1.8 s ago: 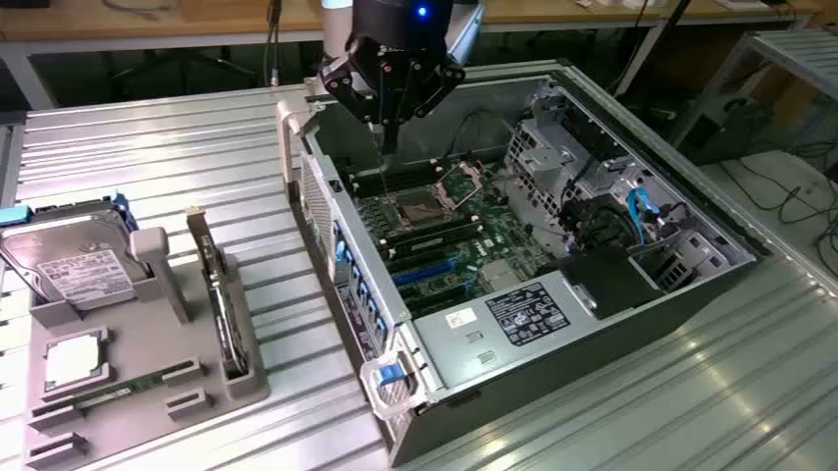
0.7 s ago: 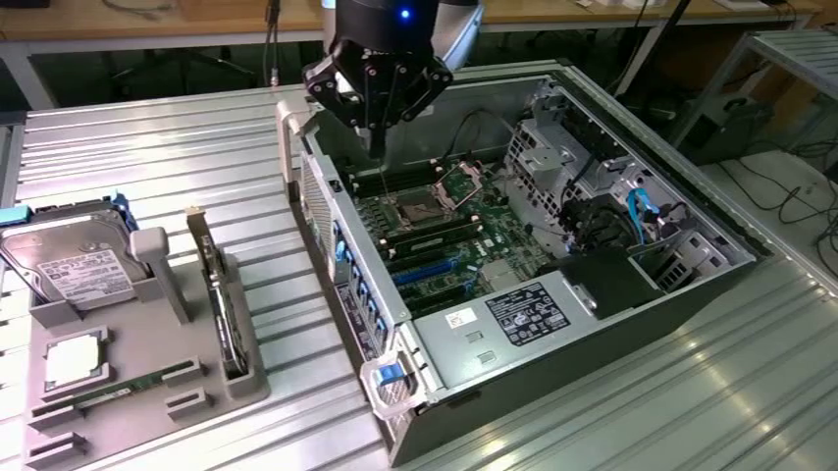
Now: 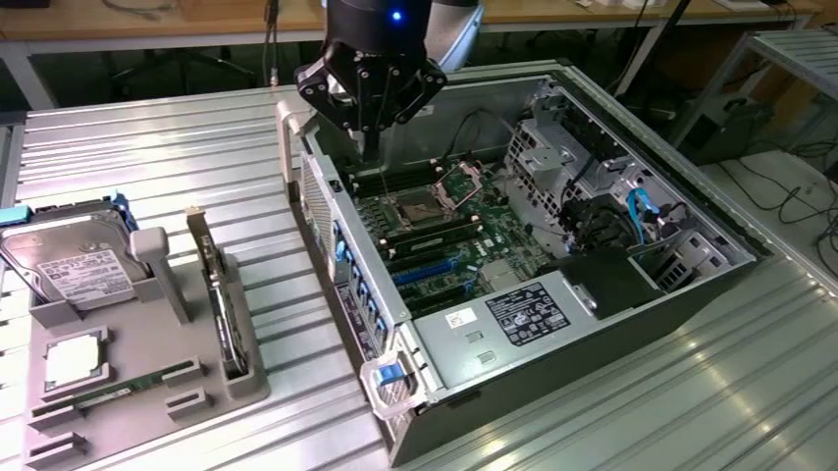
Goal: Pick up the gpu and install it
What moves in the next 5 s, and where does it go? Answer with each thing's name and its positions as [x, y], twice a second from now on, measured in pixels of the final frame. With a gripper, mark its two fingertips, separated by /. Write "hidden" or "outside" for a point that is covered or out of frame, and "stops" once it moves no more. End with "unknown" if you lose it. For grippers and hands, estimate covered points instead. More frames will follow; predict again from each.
gripper: [369, 156]/[368, 156] [366, 158]/[365, 158] [362, 159]/[361, 159] [358, 161]/[357, 161] [355, 162]/[354, 162] [352, 163]/[351, 163] [348, 164]/[348, 164] [345, 165]/[344, 165] [340, 166]/[340, 166] stops

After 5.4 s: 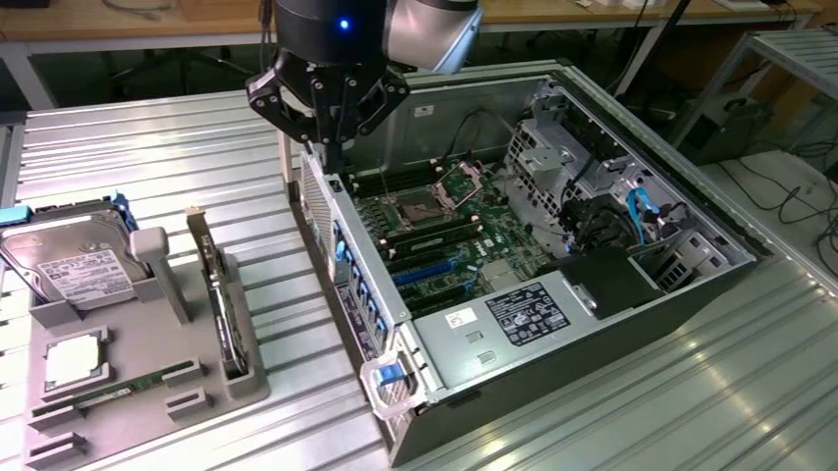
gripper: [332, 169]/[332, 169] [329, 170]/[328, 170] [326, 172]/[325, 172] [322, 173]/[321, 173] [319, 174]/[318, 175] [316, 176]/[316, 176] [313, 177]/[312, 178] [310, 179]/[309, 179] [306, 180]/[305, 181] [303, 182]/[302, 182] [299, 184]/[298, 184]

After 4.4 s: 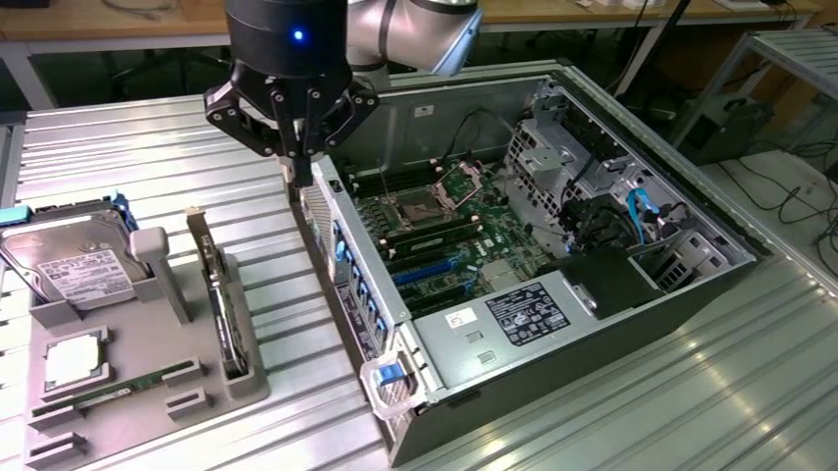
gripper: [303, 182]/[303, 182] [300, 183]/[299, 184] [296, 186]/[295, 186] [291, 188]/[290, 188] [287, 190]/[287, 190] [283, 193]/[283, 193] [280, 195]/[279, 195] [274, 199]/[274, 199] [267, 204]/[266, 204] [260, 206]/[259, 207] [251, 209]/[250, 209]

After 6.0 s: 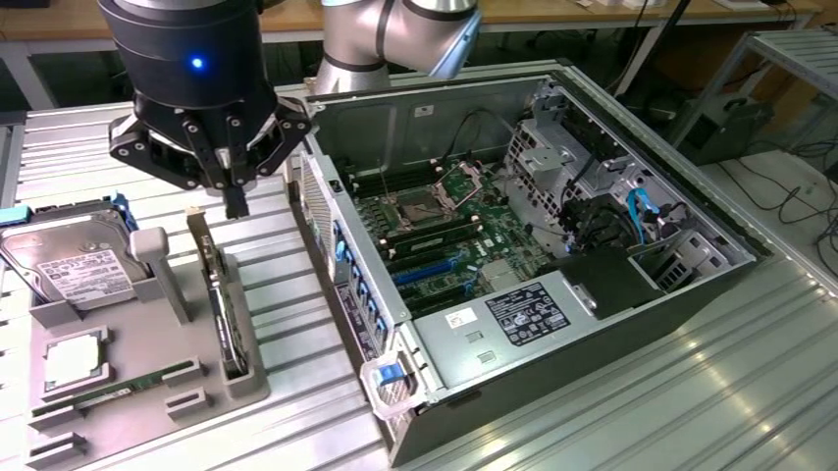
gripper: [239, 211]/[239, 211] [232, 213]/[231, 213] [224, 215]/[223, 215] [215, 217]/[214, 217] [207, 218]/[207, 218] [202, 219]/[201, 220] [197, 220]/[197, 220] [196, 221]/[195, 221] [196, 221]/[195, 221] [196, 220]/[195, 221] [205, 219]/[187, 223]

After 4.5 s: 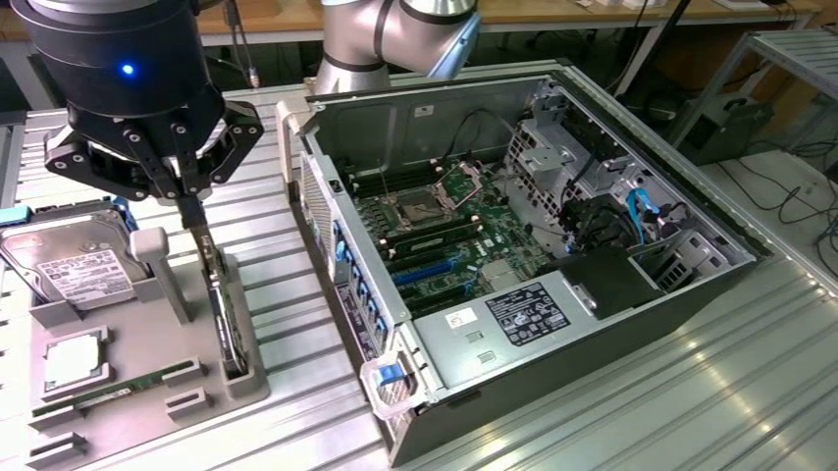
gripper: [196, 220]/[195, 221] [205, 219]/[187, 223] [219, 214]/[171, 226] [229, 216]/[164, 232] [229, 222]/[165, 238] [230, 226]/[167, 242] [231, 228]/[168, 244] [231, 230]/[169, 246] stops

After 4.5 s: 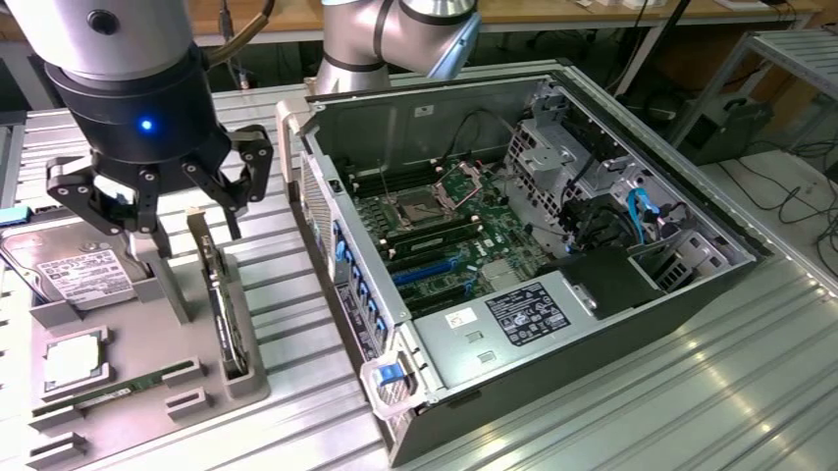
gripper: [232, 235]/[171, 251] [233, 236]/[171, 252] [233, 238]/[172, 254] [234, 239]/[173, 255] [234, 241]/[174, 257] [235, 244]/[174, 260] [235, 246]/[175, 263] [235, 249]/[176, 265] stops

